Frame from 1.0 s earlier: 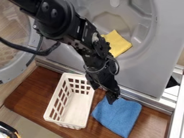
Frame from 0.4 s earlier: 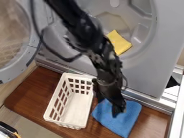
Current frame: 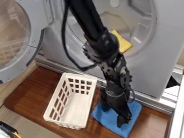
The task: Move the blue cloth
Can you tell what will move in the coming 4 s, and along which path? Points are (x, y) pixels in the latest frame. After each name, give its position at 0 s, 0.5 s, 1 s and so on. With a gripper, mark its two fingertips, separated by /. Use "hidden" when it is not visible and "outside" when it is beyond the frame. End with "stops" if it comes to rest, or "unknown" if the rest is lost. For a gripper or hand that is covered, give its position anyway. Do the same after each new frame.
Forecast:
blue cloth: (117, 114) (117, 114) (116, 113) (104, 102) (87, 94) (78, 93) (75, 95) (73, 96) (73, 96)
white plastic basket: (71, 101) (71, 101) (71, 101) (67, 100) (57, 101) (50, 104) (48, 106) (45, 109) (45, 109)
black robot gripper: (105, 111)/(119, 127) (105, 114)/(118, 129) (104, 113)/(118, 128) (94, 102)/(107, 114) (77, 94)/(91, 103) (68, 92)/(83, 102) (66, 93)/(82, 103) (65, 93)/(81, 103) (68, 88)/(85, 97)

